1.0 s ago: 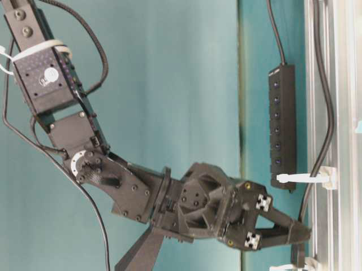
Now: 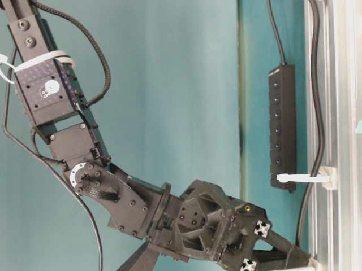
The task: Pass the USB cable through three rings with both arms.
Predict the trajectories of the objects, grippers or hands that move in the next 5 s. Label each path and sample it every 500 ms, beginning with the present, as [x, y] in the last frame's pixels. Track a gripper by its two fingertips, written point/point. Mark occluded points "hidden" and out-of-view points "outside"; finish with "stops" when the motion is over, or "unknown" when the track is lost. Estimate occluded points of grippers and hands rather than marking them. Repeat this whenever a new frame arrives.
gripper: [309, 264]/[309, 259] [308, 270]/[310, 265] [308, 270]/[309, 267] [308, 270]/[309, 267] [308, 270]/[309, 267] [308, 270]/[309, 267] [308, 270]/[309, 267] [318, 268]/[306, 261] [305, 250]/[302, 244] [284, 231]/[286, 224] [234, 195]/[239, 189]

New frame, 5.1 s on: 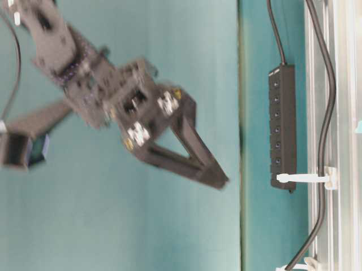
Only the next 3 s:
gripper: [222, 187]/[227, 180] [204, 144]/[210, 137] [181, 92]/[191, 80] [167, 48]/[178, 26] [164, 27]/[177, 5] [163, 15]/[178, 2] [162, 5]/[179, 0]

